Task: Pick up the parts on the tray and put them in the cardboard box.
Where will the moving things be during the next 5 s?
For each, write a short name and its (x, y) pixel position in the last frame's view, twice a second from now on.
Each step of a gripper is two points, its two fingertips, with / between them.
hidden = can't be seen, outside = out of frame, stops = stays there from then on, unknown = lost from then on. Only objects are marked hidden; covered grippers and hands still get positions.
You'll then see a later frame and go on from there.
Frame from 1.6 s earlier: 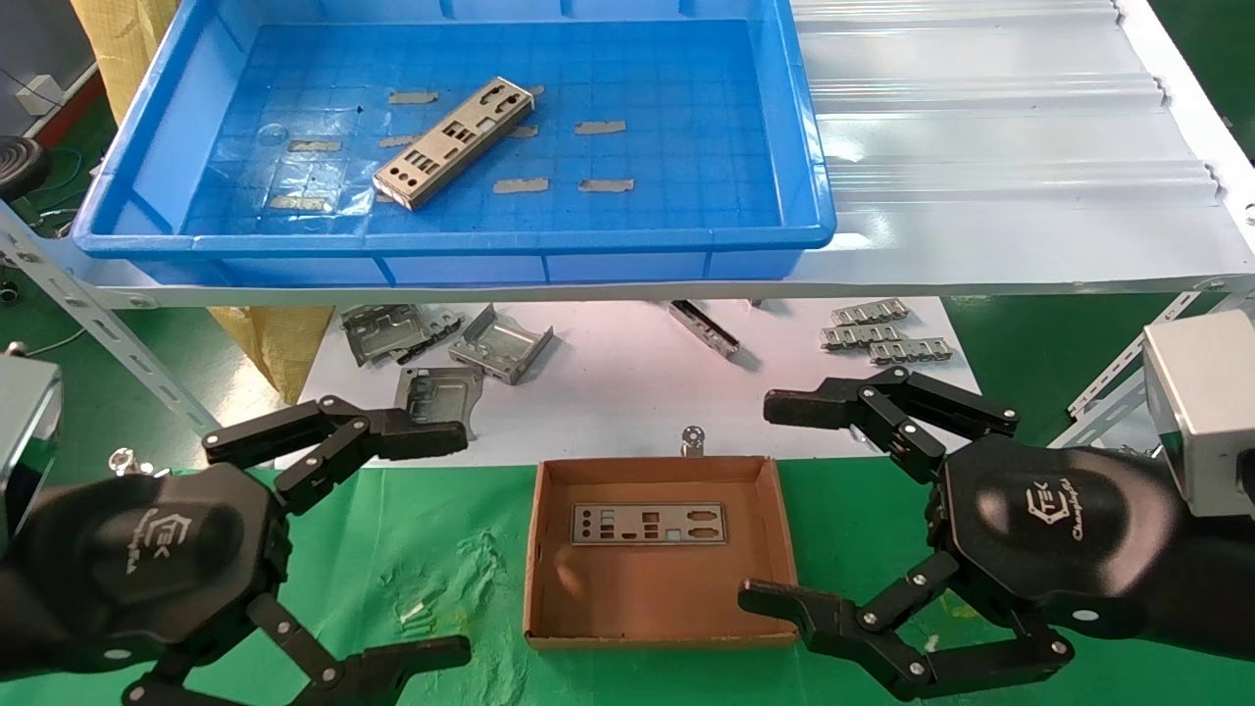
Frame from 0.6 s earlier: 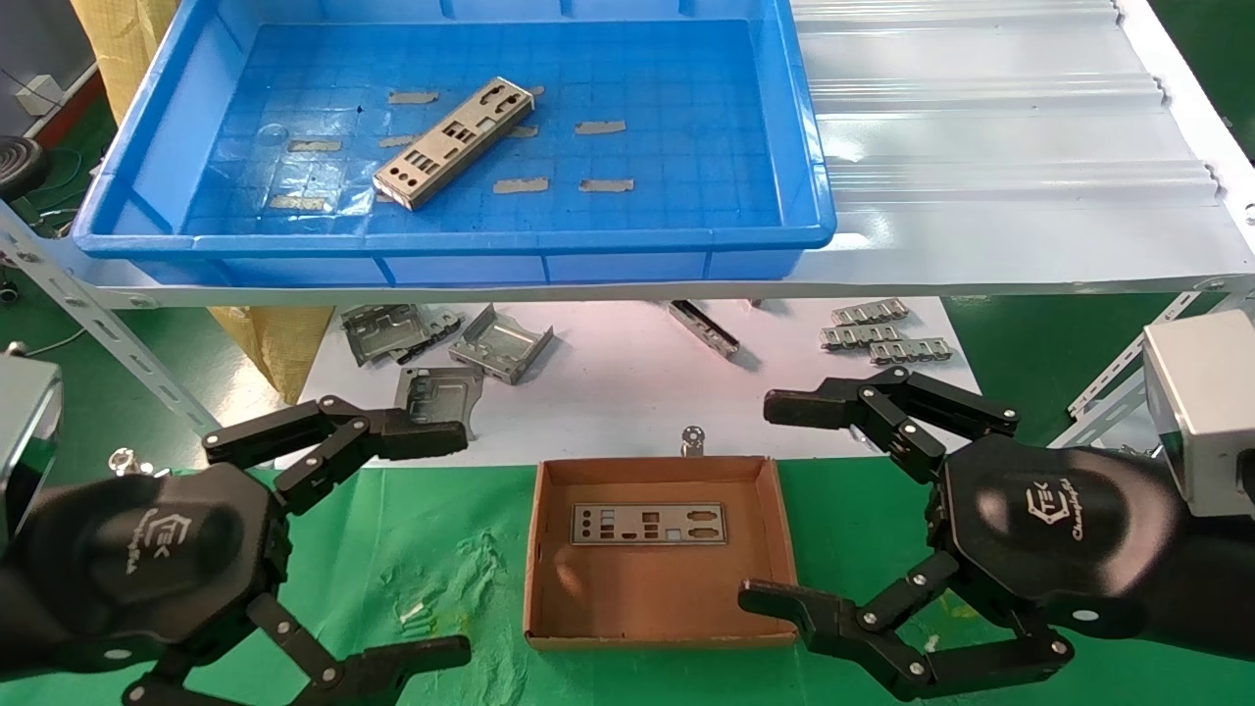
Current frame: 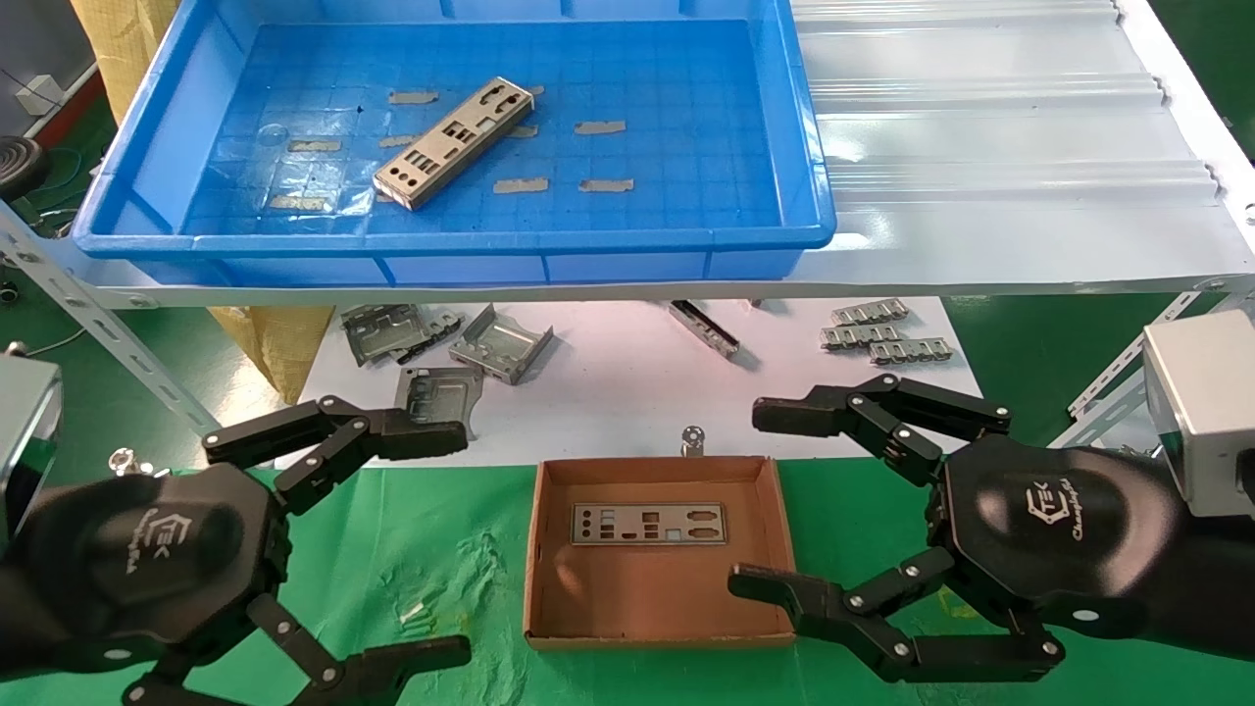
metal I/O shield plate: (455, 141) (455, 141) (455, 141) (455, 141) (455, 141) (455, 141) (455, 141) (455, 141) (454, 140) (449, 120) (466, 94)
robot's left gripper: (441, 631)/(440, 460) (441, 631)/(440, 460) (441, 630)/(440, 459) (468, 460)/(453, 315) (535, 195)/(494, 114) (513, 149)/(460, 89) (509, 148)/(454, 93) (511, 140)/(458, 94) (499, 132)/(466, 104) (487, 94)/(465, 75) (511, 70)/(492, 44)
robot's right gripper: (811, 572)/(819, 435) (796, 542)/(803, 454) (788, 509)/(791, 479) (788, 498)/(789, 490) (788, 498)/(789, 490) (788, 498)/(789, 490) (788, 505)/(790, 483) (793, 534)/(799, 460) (808, 568)/(817, 438) (817, 581)/(825, 431) (817, 581)/(825, 430)

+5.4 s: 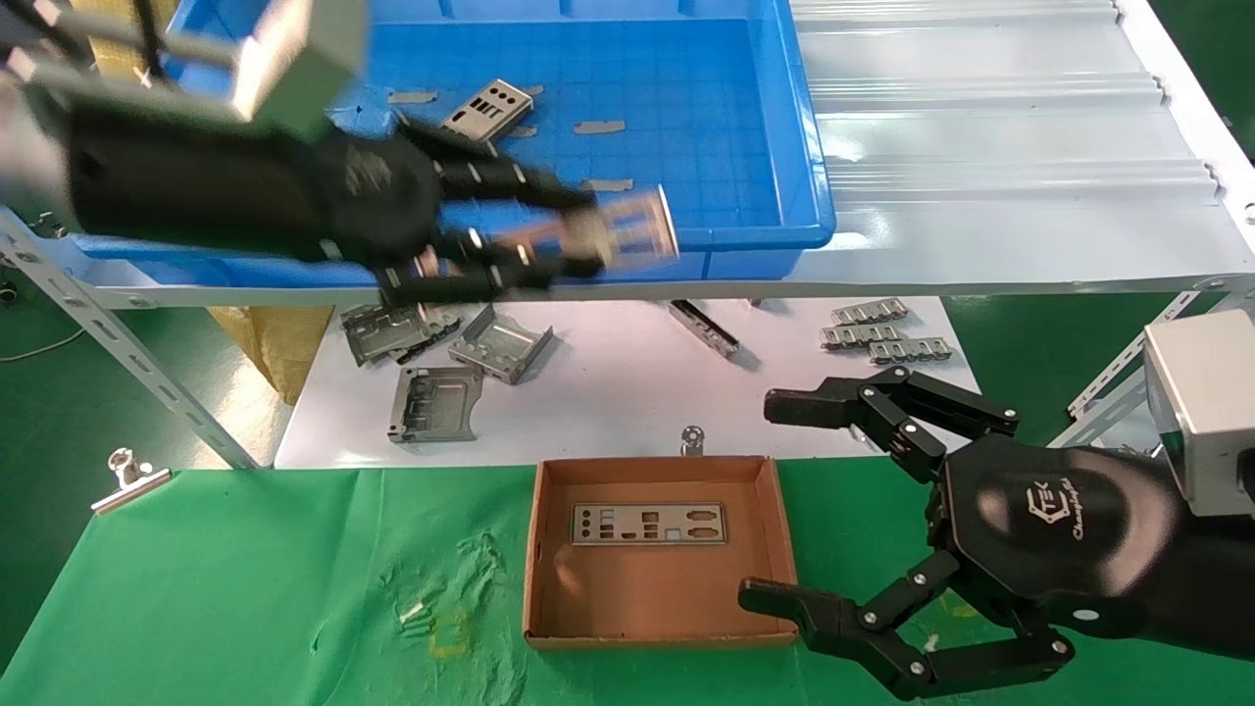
metal I/O shield plate: (571, 243) (655, 500) (648, 493) (641, 486) stops
robot's left gripper: (584, 249)/(578, 211) (674, 486)/(675, 448) (686, 544)/(687, 511) (669, 515)/(668, 483) (683, 528)/(679, 477) (708, 543)/(695, 458) (707, 541)/(692, 445) (695, 532)/(677, 436) (644, 509)/(622, 409) (572, 509)/(552, 397) (491, 558)/(479, 418)

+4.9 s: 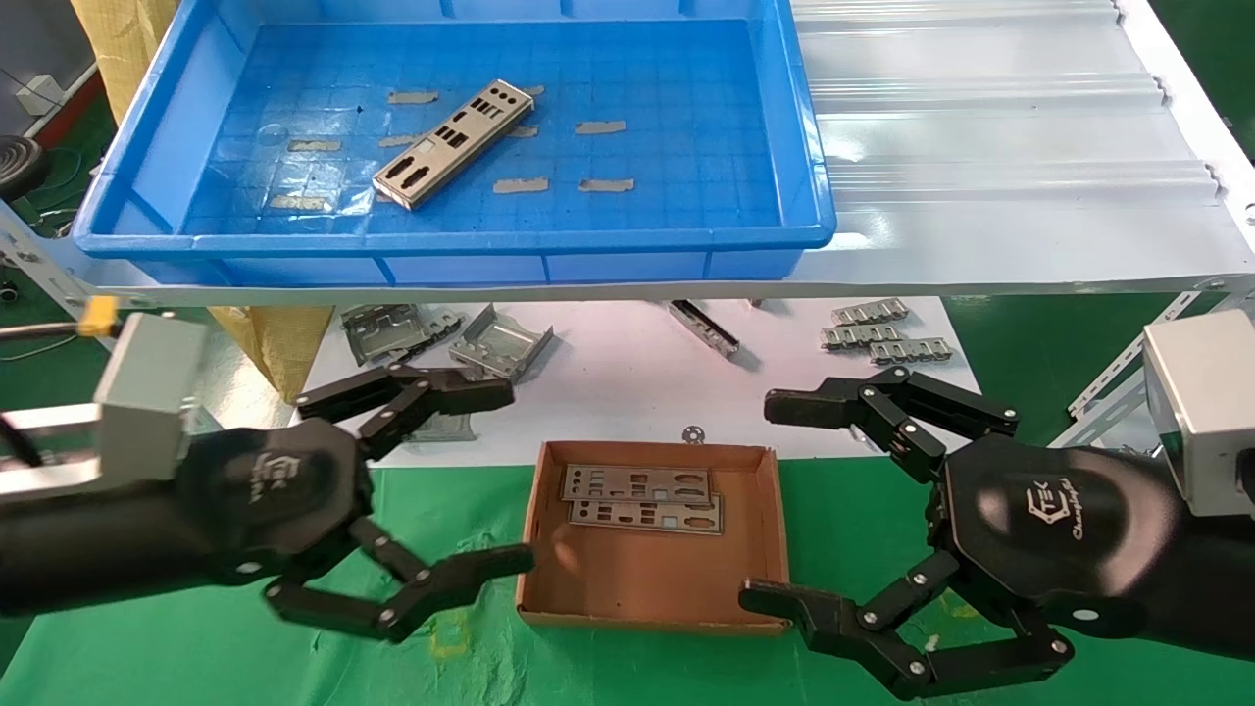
robot's left gripper: (507, 543)/(493, 410) (440, 633)/(440, 461) (435, 642)/(436, 466) (439, 634)/(439, 462) stops

